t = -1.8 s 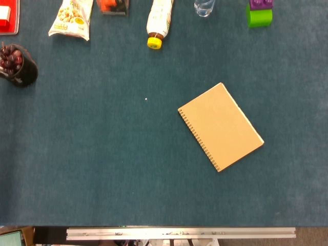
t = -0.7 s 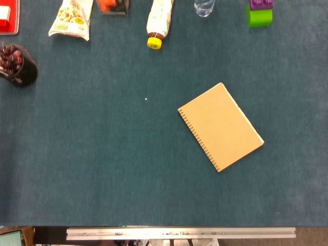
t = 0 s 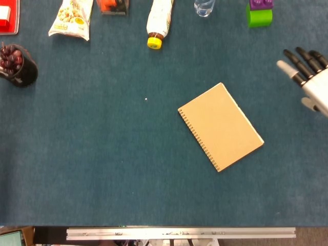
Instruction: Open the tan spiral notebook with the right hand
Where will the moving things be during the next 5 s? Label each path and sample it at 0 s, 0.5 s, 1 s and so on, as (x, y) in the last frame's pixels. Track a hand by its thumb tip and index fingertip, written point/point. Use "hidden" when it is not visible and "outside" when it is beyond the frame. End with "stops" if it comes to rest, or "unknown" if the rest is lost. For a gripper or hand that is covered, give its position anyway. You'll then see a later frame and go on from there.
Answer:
tan spiral notebook: (221, 127) (221, 127) (221, 127) (221, 127) (221, 127) (221, 127) (221, 127) (219, 127) (210, 129) (204, 129) (204, 129)
five-fingered robot hand: (302, 100)/(278, 63) (277, 106)/(250, 76) (266, 106)/(238, 81) (254, 111)/(226, 89) (251, 116)/(223, 95) (250, 119)/(223, 98) (251, 120)/(224, 99) (248, 122)/(222, 104) (237, 127)/(212, 110) (228, 127)/(215, 118) (227, 125)/(220, 121)

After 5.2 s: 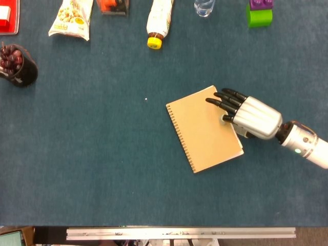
tan spiral notebook: (204, 129) (223, 125) (257, 124) (263, 125) (263, 125) (255, 130) (242, 137) stops
five-fingered robot hand: (228, 125)/(222, 121) (244, 121)/(239, 118) (265, 125)/(260, 121) (265, 129)/(260, 126) (258, 132)/(252, 128) (246, 133)/(228, 122) (234, 133)/(213, 120) (227, 135)/(206, 118) (222, 137)/(202, 115) (219, 139)/(199, 114) (220, 138)/(201, 113)

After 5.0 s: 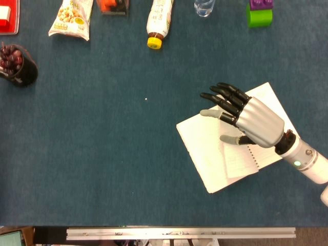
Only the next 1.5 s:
five-fingered robot hand: (221, 137)/(201, 112) (209, 142)/(188, 117) (201, 146)/(179, 122) (227, 124)/(203, 101)

